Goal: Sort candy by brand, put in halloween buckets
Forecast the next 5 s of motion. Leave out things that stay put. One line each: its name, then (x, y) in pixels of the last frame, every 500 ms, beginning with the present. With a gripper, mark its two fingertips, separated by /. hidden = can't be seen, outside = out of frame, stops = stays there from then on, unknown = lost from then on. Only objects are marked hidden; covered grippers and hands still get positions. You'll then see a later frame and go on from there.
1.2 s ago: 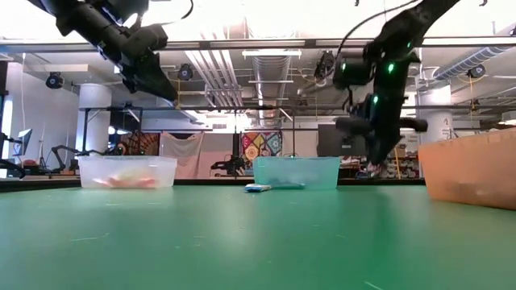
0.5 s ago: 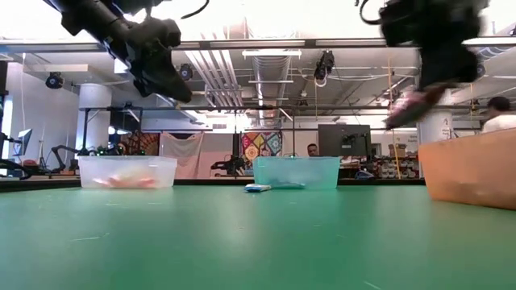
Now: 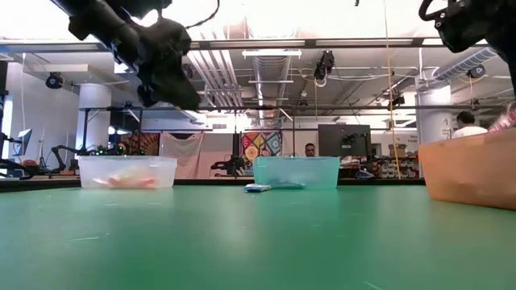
blue and white candy bar: (258, 188) (258, 188) (258, 188) hidden hidden (252, 177) (246, 114) (273, 128) (280, 153) (287, 179) (289, 184)
robot's left gripper: (196, 107)/(198, 102) (231, 123)/(235, 119) (239, 160)/(251, 156) (247, 181)/(261, 183) (252, 191)/(262, 192) (252, 190)/(254, 190) (238, 125)/(238, 125) (265, 126)/(266, 126) (269, 116)/(270, 112) (185, 22)/(177, 10) (132, 41)/(125, 32)
robot's right gripper: outside outside (490, 116)/(496, 120) (483, 115)/(490, 119) (477, 115)/(484, 118) (475, 114)/(482, 118) (472, 112)/(480, 118) (471, 112)/(479, 118) (399, 84)/(402, 92) outside/(289, 6) outside/(309, 6)

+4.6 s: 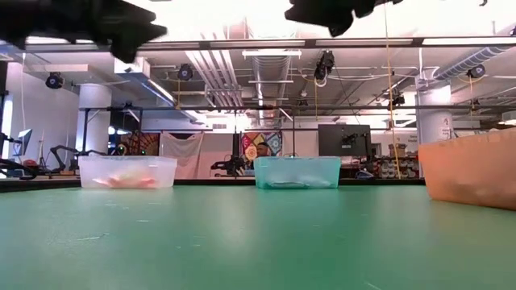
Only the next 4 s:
robot's left gripper: (167, 29)/(160, 18) (127, 44)/(119, 35) (127, 57)/(121, 54) (128, 64)/(123, 61) stops
robot's right gripper: outside/(285, 13) outside/(326, 6) (404, 12)/(396, 17) outside/(422, 4) (424, 10)/(418, 14) stops

